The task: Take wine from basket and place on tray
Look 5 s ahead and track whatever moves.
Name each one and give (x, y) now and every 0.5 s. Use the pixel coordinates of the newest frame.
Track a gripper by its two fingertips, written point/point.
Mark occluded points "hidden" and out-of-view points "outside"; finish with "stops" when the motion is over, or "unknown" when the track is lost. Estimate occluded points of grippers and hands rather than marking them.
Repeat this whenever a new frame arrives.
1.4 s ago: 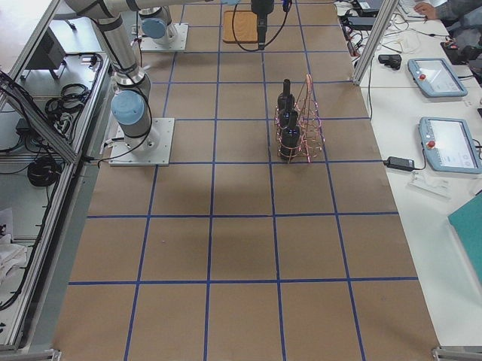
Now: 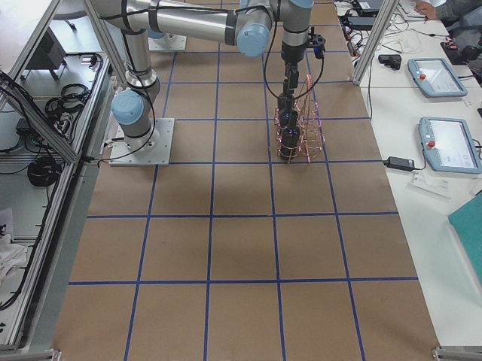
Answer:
dark wine bottle: (288, 123) (288, 123) (288, 123) (289, 118) (284, 106) (269, 89) (254, 71) (248, 58) (247, 50) stops
robot's right gripper: (288, 75)/(291, 91) (293, 90)/(296, 107) (289, 96)/(291, 109) (288, 100)/(289, 106) (287, 79)/(288, 85) (259, 61)/(259, 67) (249, 47)/(248, 52) (247, 34)/(245, 39) (244, 30)/(242, 34) (250, 23)/(245, 34) (262, 21)/(258, 35)

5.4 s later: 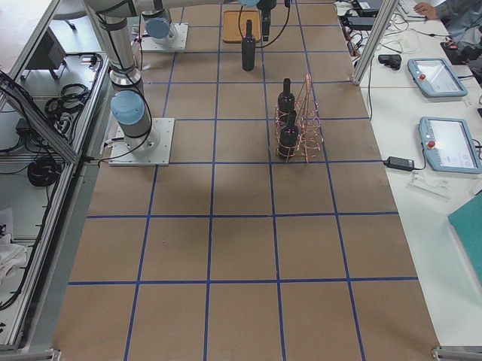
dark wine bottle: (249, 50) (249, 50) (249, 50) (249, 50) (249, 50) (249, 50) (249, 50) (249, 48) (250, 46) (251, 42) (249, 28)
robot's left gripper: outside outside outside outside/(246, 3) (248, 8)/(245, 17) (248, 20)/(245, 29) (250, 25)/(247, 34) (250, 29)/(248, 34) (249, 30)/(248, 34) (253, 22)/(252, 26) (257, 1)/(256, 4)
robot's right gripper: (266, 27)/(266, 41) (270, 35)/(273, 49) (269, 34)/(273, 48) (266, 34)/(270, 49) stops

